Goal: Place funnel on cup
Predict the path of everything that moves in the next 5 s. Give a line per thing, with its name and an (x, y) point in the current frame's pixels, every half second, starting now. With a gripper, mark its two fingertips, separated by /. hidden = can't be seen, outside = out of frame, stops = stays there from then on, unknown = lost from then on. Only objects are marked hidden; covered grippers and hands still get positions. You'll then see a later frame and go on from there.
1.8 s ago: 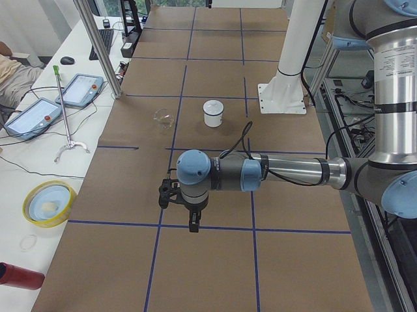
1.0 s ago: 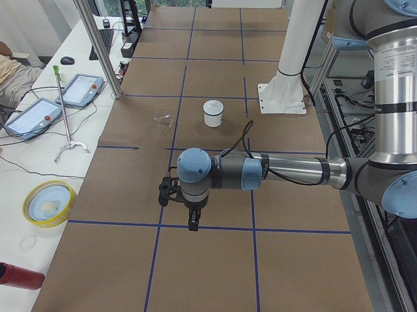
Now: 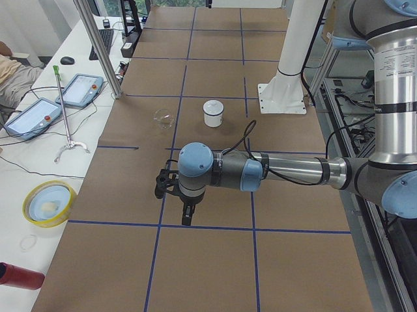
robot's left gripper: (187, 220)/(192, 197) (186, 217)/(189, 193) (184, 196)/(186, 173) (197, 139)/(193, 121) (209, 110)/(201, 96) (211, 101)/(203, 91) (215, 103)/(206, 93) (218, 106)/(209, 97) (217, 108)/(209, 100) (215, 107)/(210, 102) (214, 102)/(210, 99)

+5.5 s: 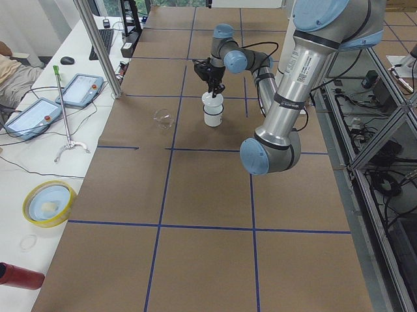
white round cup lid: (212, 98) (219, 113) (225, 129) (226, 134) (225, 136) stops
robot's left gripper: (213, 98)/(210, 93) (227, 116)/(224, 112) (227, 128)/(224, 124) (226, 135)/(223, 131) (226, 137)/(222, 130) (222, 126)/(213, 114) (196, 111)/(186, 98) (176, 119)/(166, 106) (169, 121)/(160, 108) (163, 117)/(154, 105) (159, 116)/(153, 107)

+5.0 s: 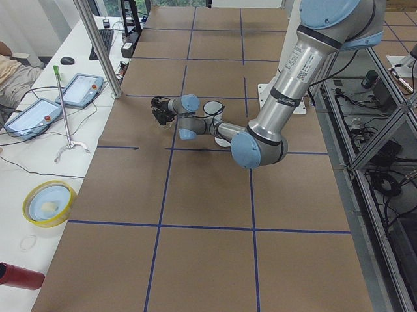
clear glass funnel: (164, 119) (169, 105) (175, 92) (185, 88) (200, 93) (214, 98) (217, 101) (215, 102) stops
robot's left gripper: (159, 116)/(153, 107) (155, 107)/(155, 106) (160, 86)/(160, 85) (184, 77)/(184, 77) (208, 88)/(207, 88) (210, 93)/(210, 93) (211, 96)/(211, 96) (211, 98)/(210, 97) stops

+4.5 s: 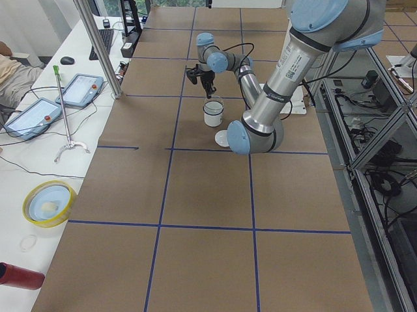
robot's left gripper: (210, 99)/(209, 98) (209, 99)/(209, 99) (209, 100)/(209, 100) (210, 102)/(208, 99) (208, 102)/(202, 92) (186, 110)/(185, 98) (169, 167)/(173, 150) (168, 221)/(175, 199) (174, 223)/(180, 199) (181, 231)/(186, 207) (182, 233)/(186, 209)

